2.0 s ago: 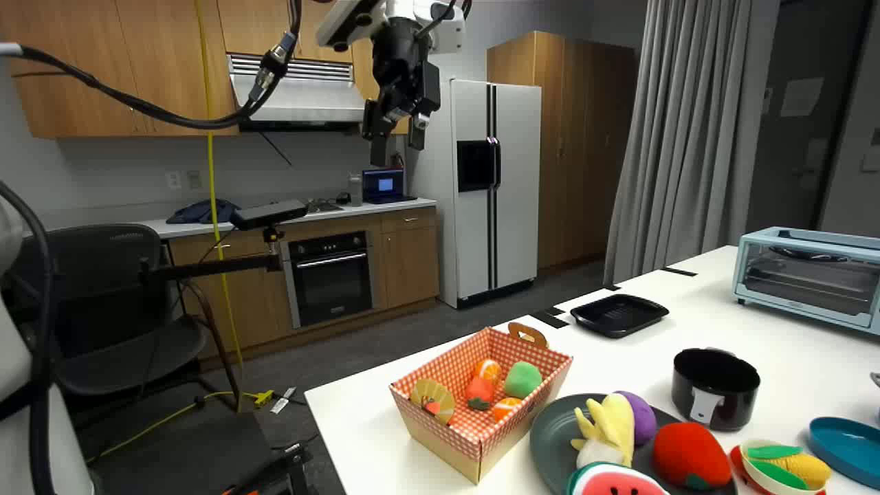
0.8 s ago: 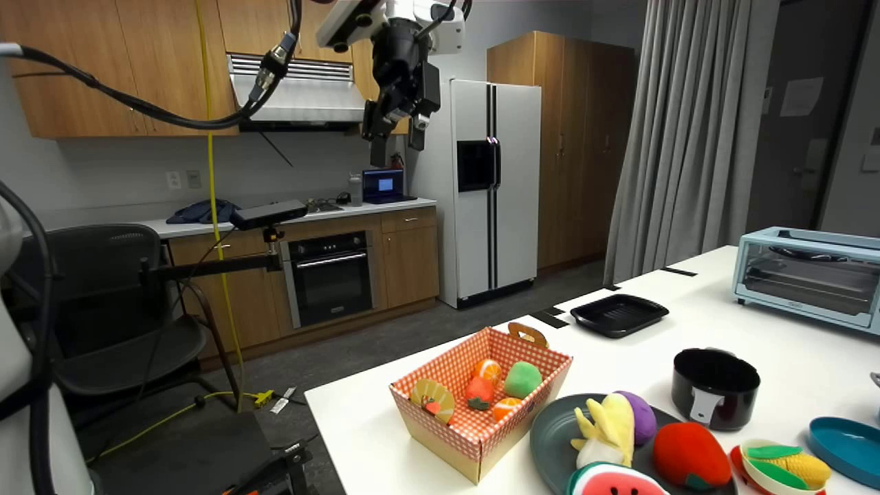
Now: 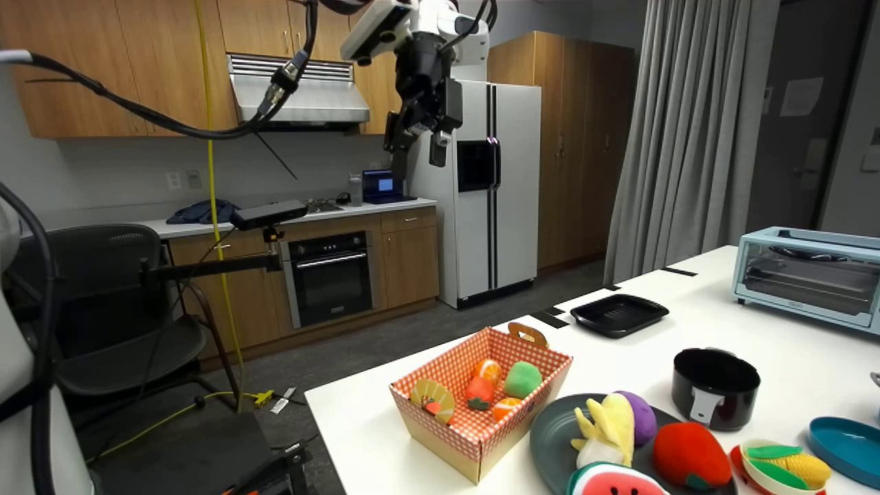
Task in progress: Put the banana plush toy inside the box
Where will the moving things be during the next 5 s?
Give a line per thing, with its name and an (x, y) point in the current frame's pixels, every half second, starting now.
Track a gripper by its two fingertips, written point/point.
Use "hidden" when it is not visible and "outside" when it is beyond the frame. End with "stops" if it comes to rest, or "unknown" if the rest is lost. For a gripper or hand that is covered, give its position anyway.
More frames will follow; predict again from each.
gripper: (439, 164)/(403, 178) (468, 188)/(434, 196) (487, 212)/(456, 213) (512, 237)/(485, 231) (554, 264)/(523, 253) (581, 287)/(547, 273) (579, 294)/(545, 280) (589, 325)/(549, 310) (622, 349)/(575, 332) (647, 355)/(595, 338) (642, 370)/(592, 352)

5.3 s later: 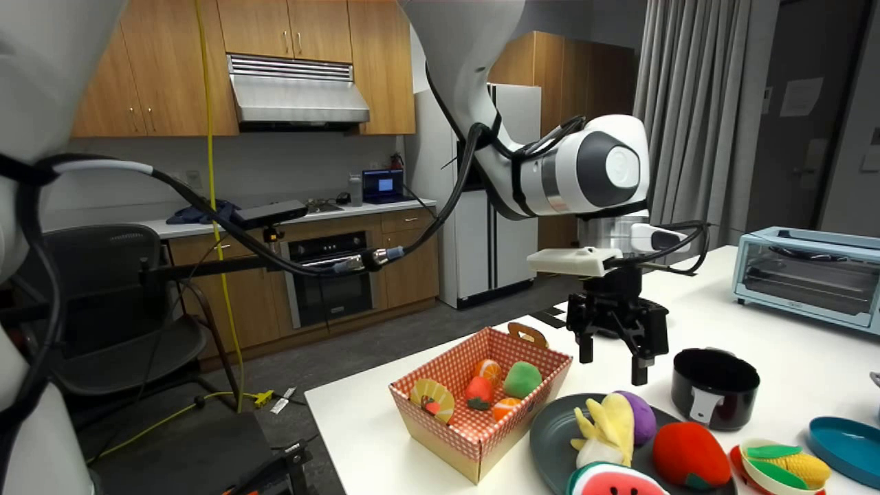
yellow banana plush toy: (604, 435) (604, 435) (604, 435) (604, 435) (604, 435) (600, 435) (610, 425) (616, 383) (609, 316) (574, 280) (540, 280)
gripper: (639, 383)/(589, 364) (648, 410)/(599, 388) (652, 422)/(601, 399) (636, 428)/(589, 404) (632, 442)/(586, 416) (625, 439)/(603, 426) (630, 419)/(622, 415) (636, 376)/(628, 373) (627, 306)/(618, 306) (589, 264)/(580, 265) (553, 262)/(546, 263)

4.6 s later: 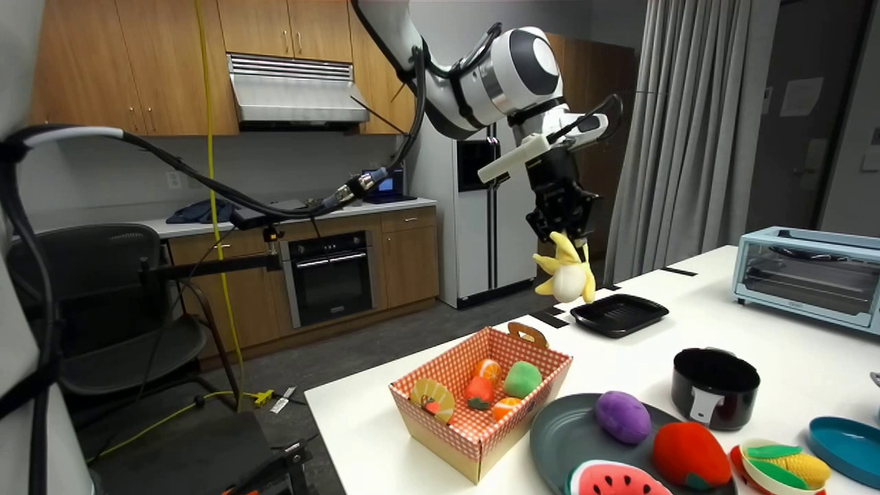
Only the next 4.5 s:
yellow banana plush toy: (567, 272) (534, 282) (501, 292) (489, 300) (481, 308) (477, 334) (473, 363) (472, 378) stops
red strawberry plush toy: (480, 393) (480, 393) (480, 393) (480, 393) (480, 393) (476, 402) (471, 412) stops
gripper: (581, 262)/(574, 263) (546, 264)/(539, 265) (517, 281)/(510, 281) (495, 301)/(488, 300) (498, 300)/(490, 299) (510, 295)/(481, 290) (518, 287)/(480, 283) (519, 277)/(479, 276) (515, 275)/(476, 272) (503, 281)/(470, 272)

